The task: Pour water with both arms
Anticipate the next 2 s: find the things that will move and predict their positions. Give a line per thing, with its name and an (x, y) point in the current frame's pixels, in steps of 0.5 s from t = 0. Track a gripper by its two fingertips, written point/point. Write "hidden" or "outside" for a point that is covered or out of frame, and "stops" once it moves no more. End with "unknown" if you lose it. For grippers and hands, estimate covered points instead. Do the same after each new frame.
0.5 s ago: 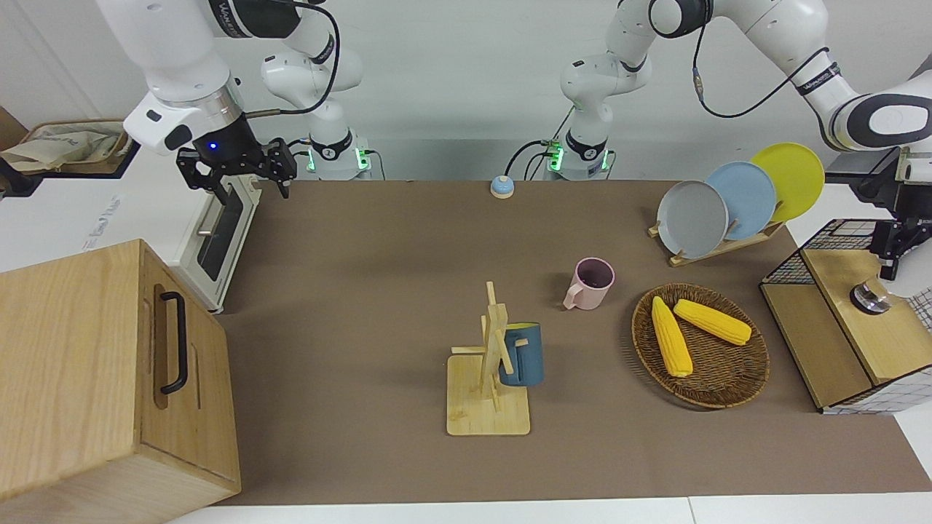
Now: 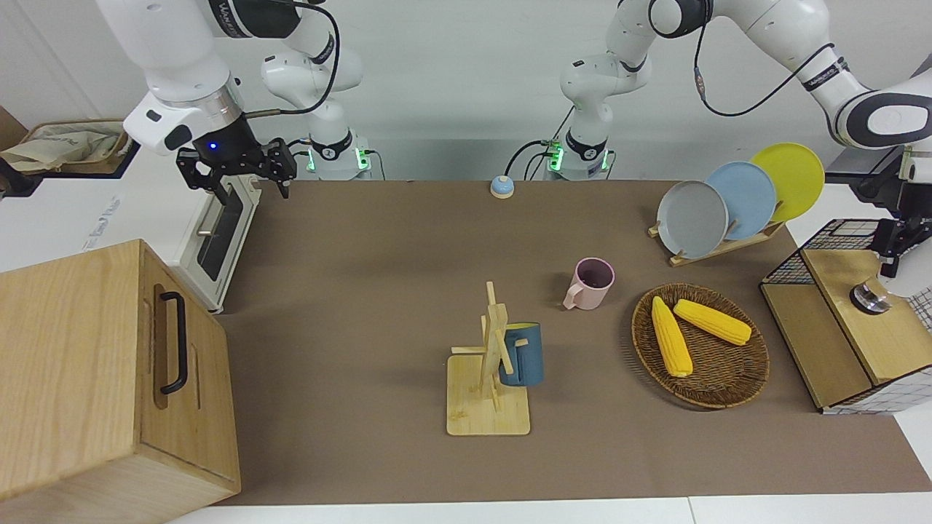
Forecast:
right gripper: (888, 275)/(931, 284) (881, 252)/(929, 258) (858, 218)/(916, 226) (800, 207)/(862, 209) (735, 213)/(788, 213)

